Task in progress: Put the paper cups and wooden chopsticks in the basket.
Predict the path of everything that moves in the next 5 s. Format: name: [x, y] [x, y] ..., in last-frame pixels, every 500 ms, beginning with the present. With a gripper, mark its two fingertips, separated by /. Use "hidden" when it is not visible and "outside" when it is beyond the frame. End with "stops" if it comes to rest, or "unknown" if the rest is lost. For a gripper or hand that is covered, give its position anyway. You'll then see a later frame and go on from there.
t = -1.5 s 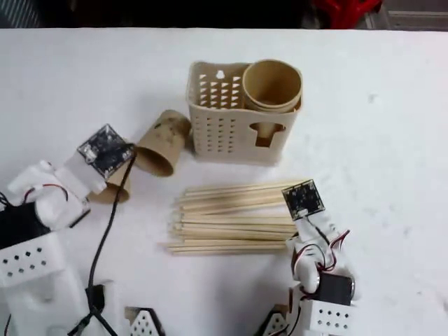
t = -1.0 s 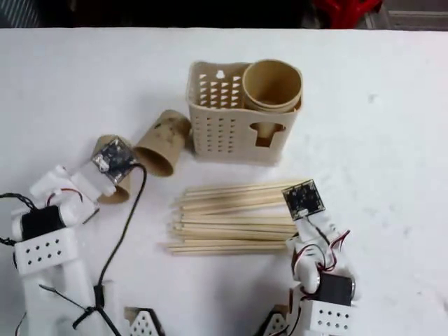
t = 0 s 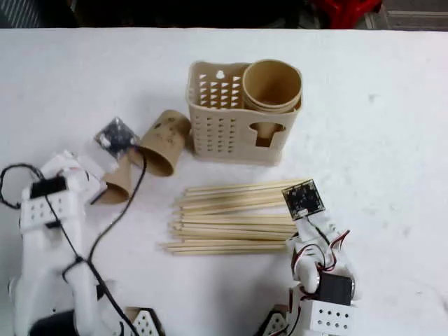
plain brown paper cup: [112, 171] [112, 153] [112, 136] [114, 119] [117, 102] [119, 85] [213, 72] [272, 70] [275, 80] [273, 83] [272, 88]
left gripper: [96, 182]/[102, 186] [96, 159]/[102, 162] [97, 136]/[102, 139] [97, 119]/[102, 121] [97, 102]/[103, 104] [97, 85]/[103, 86] [183, 70]/[190, 73] [239, 68]/[245, 71] [243, 78]/[250, 81] [235, 76]/[248, 80] [225, 70]/[242, 75]

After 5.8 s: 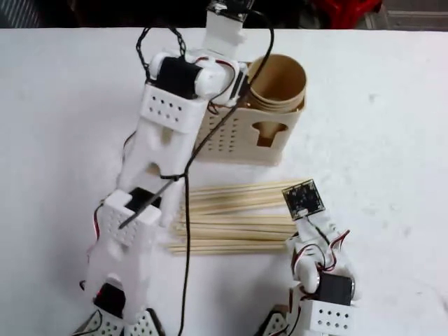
plain brown paper cup: [275, 90] [270, 91] [270, 99] stops
printed brown paper cup: [162, 143] [162, 143] [162, 143] [162, 143] [162, 143] [163, 142] [162, 133] [160, 113] [208, 82] [250, 76] [269, 95]
stack of brown paper cups: [274, 98] [270, 99] [268, 106] stops
left gripper: [221, 91]/[238, 97] [224, 92]/[241, 99] [210, 82]/[227, 87] [118, 81]/[137, 84] [105, 136]/[122, 144] [136, 153]/[150, 160] [146, 139]/[152, 143] [140, 117]/[146, 120] [180, 82]/[186, 86] [218, 72]/[224, 75] [239, 87]/[245, 91]

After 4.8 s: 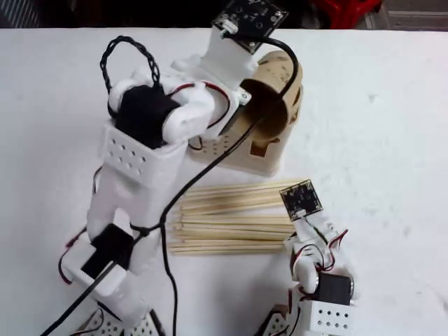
left gripper: [238, 87]/[244, 91] [239, 87]/[246, 91] [241, 87]/[247, 91] [243, 87]/[249, 92] [242, 95]/[250, 101] [225, 83]/[239, 90] [152, 93]/[171, 99] [113, 153]/[132, 157] [100, 203]/[117, 206] [99, 207]/[116, 210] [99, 207]/[116, 210]
right gripper: [295, 225]/[302, 223] [295, 225]/[302, 223] [295, 225]/[302, 223] [295, 225]/[302, 223] [295, 225]/[302, 223] [295, 225]/[302, 223] [298, 224]/[305, 222] [304, 223]/[311, 220] [292, 224]/[300, 218] [265, 216]/[272, 206] [223, 226]/[224, 212]

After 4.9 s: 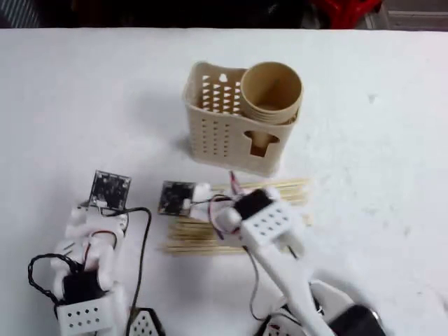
wooden chopstick: [244, 217] [244, 216] [243, 214] [243, 213] [243, 213] [243, 212] [243, 212] [243, 213] [237, 194] [223, 141] [208, 90]
right gripper: [225, 225]/[227, 211] [215, 229]/[215, 214] [214, 228]/[214, 214] [215, 226]/[216, 212] [216, 223]/[217, 210] [216, 222]/[217, 209] [216, 224]/[216, 211] [216, 222]/[216, 212] [211, 191]/[213, 186] [200, 121]/[205, 118] [186, 53]/[193, 50]

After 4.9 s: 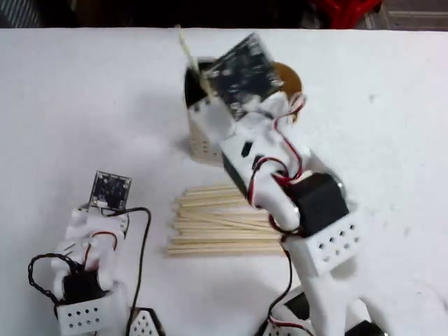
plain brown paper cup: [270, 100] [270, 100] [270, 100] [270, 100] [270, 100] [271, 101] [271, 103] [271, 103] [274, 104] [280, 109] [282, 114]
printed brown paper cup: [270, 96] [270, 96] [270, 96] [270, 96] [270, 96] [271, 97] [272, 99] [272, 99] [275, 100] [282, 104] [284, 110]
stack of brown paper cups: [268, 106] [268, 106] [268, 106] [268, 106] [268, 106] [269, 108] [270, 109] [270, 109] [273, 111] [279, 115] [280, 120]
beige plastic basket: [240, 119] [240, 119] [240, 119] [240, 119] [240, 119] [241, 120] [241, 120] [241, 121] [245, 125] [251, 133] [253, 139]
wooden chopstick: [212, 99] [190, 50] [207, 62] [169, 73] [168, 74] [167, 76] [166, 82] [195, 105] [223, 128] [238, 144] [243, 151]
left gripper: [99, 207]/[116, 210] [99, 207]/[116, 210] [99, 207]/[116, 210] [99, 207]/[116, 210] [99, 207]/[116, 210] [99, 207]/[116, 210] [91, 187]/[114, 191] [82, 169]/[106, 169] [82, 163]/[107, 162] [93, 171]/[118, 173] [101, 184]/[124, 186]
right gripper: [192, 66]/[198, 63] [165, 3]/[172, 0] [185, 11]/[210, 6] [212, 88]/[234, 76] [204, 82]/[227, 70] [203, 82]/[225, 71] [205, 84]/[226, 73] [203, 88]/[225, 76] [210, 100]/[232, 87] [227, 120]/[248, 106] [237, 131]/[257, 115]

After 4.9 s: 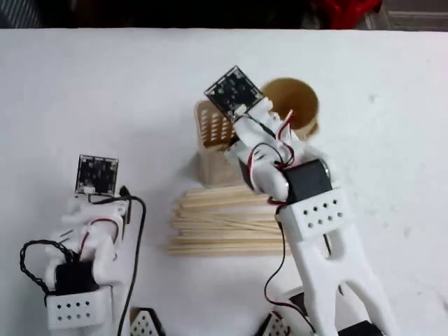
plain brown paper cup: [283, 116] [278, 107] stops
printed brown paper cup: [286, 112] [279, 102] stops
stack of brown paper cups: [281, 122] [277, 113] stops
wooden chopstick: [244, 153] [238, 145] [234, 145] stops
wooden chopstick: [243, 225] [243, 225] [243, 225] [243, 225] [243, 225] [242, 214] [239, 193] [225, 129] [212, 68] [206, 70] [229, 97]
wooden chopstick: [239, 227] [239, 227] [239, 227] [239, 227] [239, 227] [239, 217] [241, 205] [237, 201] [205, 243] [196, 275] [197, 272]
left gripper: [101, 184]/[124, 186] [101, 185]/[124, 188] [104, 190]/[127, 193] [106, 194]/[128, 201] stops
right gripper: [235, 136]/[255, 120] [241, 132]/[259, 115] [231, 196]/[239, 176] [220, 236]/[223, 214] [221, 230]/[225, 212] [227, 217]/[230, 206] [230, 195]/[233, 190] [222, 130]/[228, 125] [205, 61]/[214, 57] [198, 69]/[211, 62] [218, 127]/[234, 114]

